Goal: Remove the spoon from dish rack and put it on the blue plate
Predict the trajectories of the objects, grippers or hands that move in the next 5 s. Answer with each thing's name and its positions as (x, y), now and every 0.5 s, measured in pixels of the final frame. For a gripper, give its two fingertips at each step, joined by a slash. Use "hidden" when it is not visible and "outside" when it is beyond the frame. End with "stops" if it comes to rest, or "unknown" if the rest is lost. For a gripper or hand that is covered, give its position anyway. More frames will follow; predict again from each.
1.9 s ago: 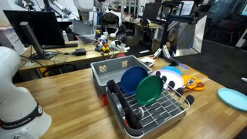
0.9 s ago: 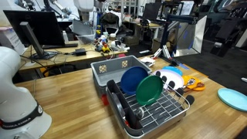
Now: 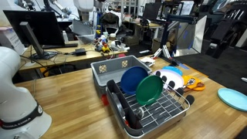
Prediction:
black robot gripper: (208, 54)/(215, 58) (191, 76)/(197, 77) (171, 88)/(178, 89) (164, 92)/(171, 93) (157, 95)/(164, 97) (150, 100)/(157, 102) (141, 109)/(149, 110) (137, 113)/(145, 113) (138, 114)/(141, 115) (137, 114)/(140, 115) (136, 111)/(140, 112)

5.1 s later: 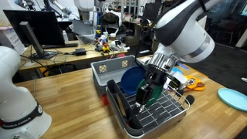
metal spoon: (135, 112) (134, 99) (145, 82) (164, 73) (182, 66) (193, 61) (197, 59) (207, 59) (223, 61) (236, 68) (240, 70)
black robot gripper: (136, 110)/(139, 110) (137, 95)/(140, 96) (148, 79)/(151, 80) (168, 71)/(171, 72) (186, 64)/(189, 66) (196, 59)/(198, 61) (199, 58)/(201, 59) (206, 58)/(209, 59) (220, 59)/(222, 61) (234, 68)/(237, 70) (240, 71)/(242, 73)

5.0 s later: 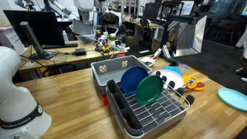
metal spoon: (240, 70) (242, 69) hidden hidden hidden hidden hidden hidden hidden (241, 93) (239, 97)
black robot gripper: (240, 71)/(242, 73) (241, 70)/(244, 73) outside outside outside outside outside outside outside (242, 92)/(245, 91) (238, 96)/(242, 95)

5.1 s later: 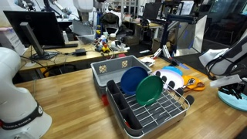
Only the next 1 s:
black robot gripper: (237, 98)/(242, 97) (234, 98)/(244, 96) (231, 98)/(245, 96)

